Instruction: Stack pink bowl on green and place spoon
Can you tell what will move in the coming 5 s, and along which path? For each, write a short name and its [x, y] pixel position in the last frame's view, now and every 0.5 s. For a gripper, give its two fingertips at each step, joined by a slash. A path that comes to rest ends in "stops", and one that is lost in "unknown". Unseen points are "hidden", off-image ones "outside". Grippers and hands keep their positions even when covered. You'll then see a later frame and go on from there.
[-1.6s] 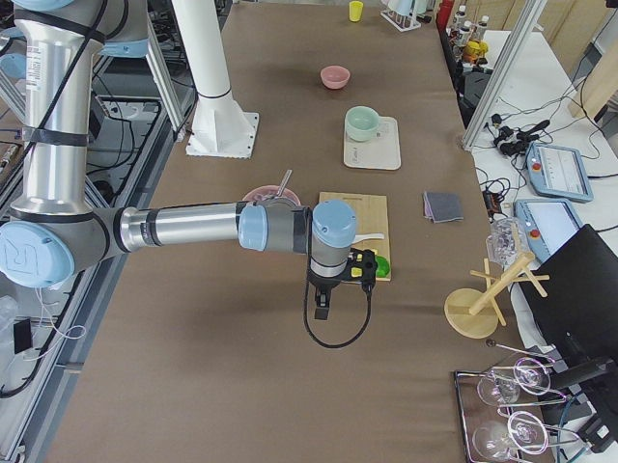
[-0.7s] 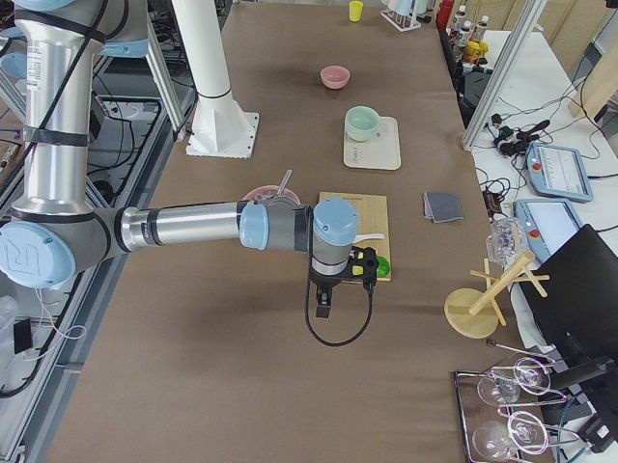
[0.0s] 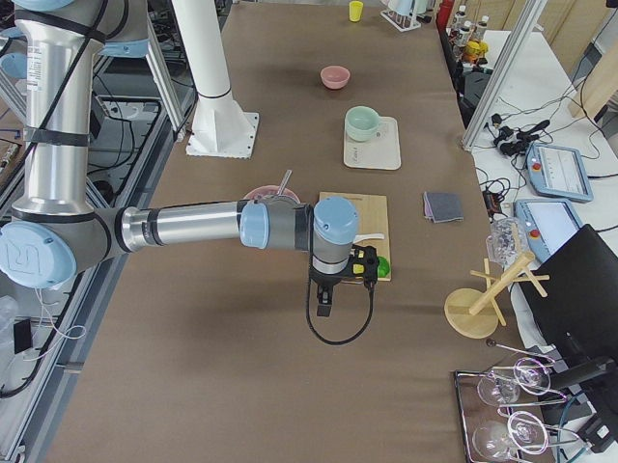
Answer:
robot's left gripper: outside outside outside outside outside [355, 14]/[354, 16] [357, 35]/[357, 40] [345, 54]/[345, 61] [337, 60]/[337, 66] [336, 64]/[335, 66] [335, 66]/[335, 67]
robot's right gripper: [324, 276]/[322, 310] [324, 276]/[323, 310] [325, 276]/[325, 309] [326, 276]/[325, 309] [326, 274]/[326, 307] [332, 269]/[333, 302] [336, 261]/[338, 294] stops

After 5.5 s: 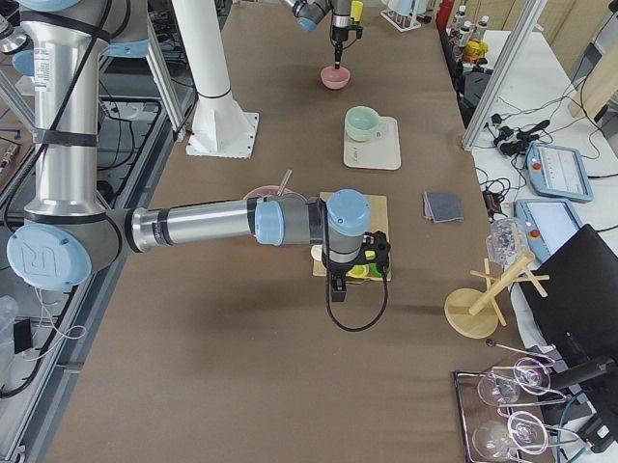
small pink bowl: [335, 77] [342, 72] [348, 67] [355, 63] [362, 62] [363, 63] [364, 63] [365, 64] [365, 68] [366, 75] [367, 82]
white spoon: [359, 238] [359, 238] [359, 238] [359, 238] [359, 238] [359, 238] [359, 238] [359, 238] [361, 236] [365, 230] [369, 224]
robot's left gripper: [335, 66]/[335, 67] [331, 66]/[331, 66] [333, 61]/[333, 61] [352, 52]/[352, 52] [358, 52]/[358, 52] [359, 53]/[359, 53] [359, 54]/[359, 54] [359, 55]/[360, 55] [360, 55]/[360, 55] [360, 55]/[360, 55] [362, 64]/[362, 64]
robot's right gripper: [334, 262]/[336, 295] [338, 257]/[340, 289] [359, 206]/[360, 233] [363, 202]/[367, 224] [363, 218]/[369, 238] [364, 223]/[370, 241] [365, 226]/[372, 243] [367, 230]/[371, 241] [367, 232]/[371, 243] [371, 234]/[372, 238] [379, 226]/[380, 230]

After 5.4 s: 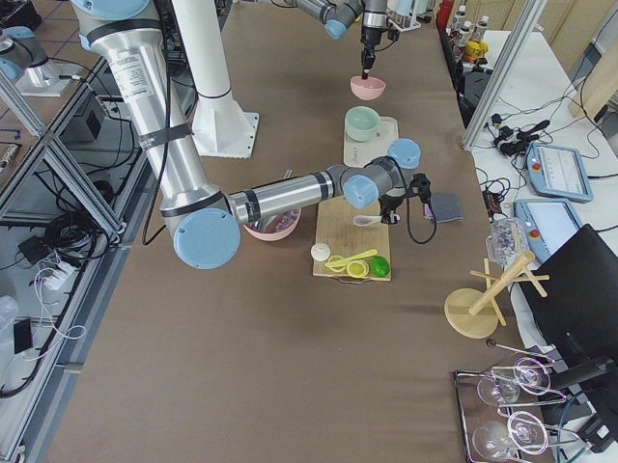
small pink bowl: [368, 88] [364, 100] [363, 109] [366, 112] stops
white spoon: [372, 220] [375, 210] [378, 203] [378, 204] [378, 203] [378, 202] [377, 197] [371, 158] [365, 122] [363, 115] [364, 114]
robot's left gripper: [363, 76]/[363, 77] [359, 93]/[359, 93] [358, 99]/[358, 100] [362, 102]/[362, 103] [362, 103]/[362, 103] [362, 102]/[363, 104] [362, 96]/[365, 101] [369, 71]/[375, 74] [376, 45]/[381, 48] [376, 32]/[379, 35] [375, 32]/[378, 35]
robot's right gripper: [383, 217]/[384, 222] [388, 203]/[389, 208] [390, 200]/[391, 205] [390, 202]/[391, 206] [390, 202]/[391, 206] [390, 202]/[390, 206] [390, 197]/[391, 201] [388, 151]/[388, 155] [371, 120]/[371, 124] [369, 115]/[369, 119] [374, 111]/[374, 114]

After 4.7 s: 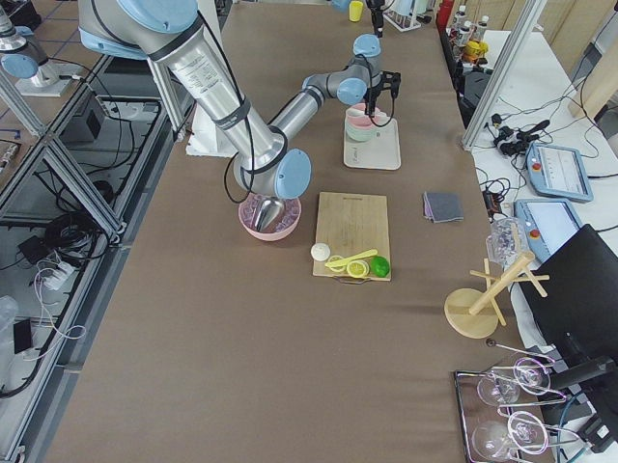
robot's left gripper: [375, 32]/[378, 35] [374, 33]/[377, 36] [375, 33]/[378, 36] [375, 33]/[378, 36] [387, 2]/[391, 4] outside outside outside stops
robot's right gripper: [372, 114]/[371, 117] [374, 110]/[374, 113] [375, 105]/[375, 111] [376, 95]/[375, 115] [380, 110]/[380, 130] [365, 167]/[372, 184] [350, 229]/[354, 252] [339, 278]/[340, 310] [333, 299]/[334, 334] stops

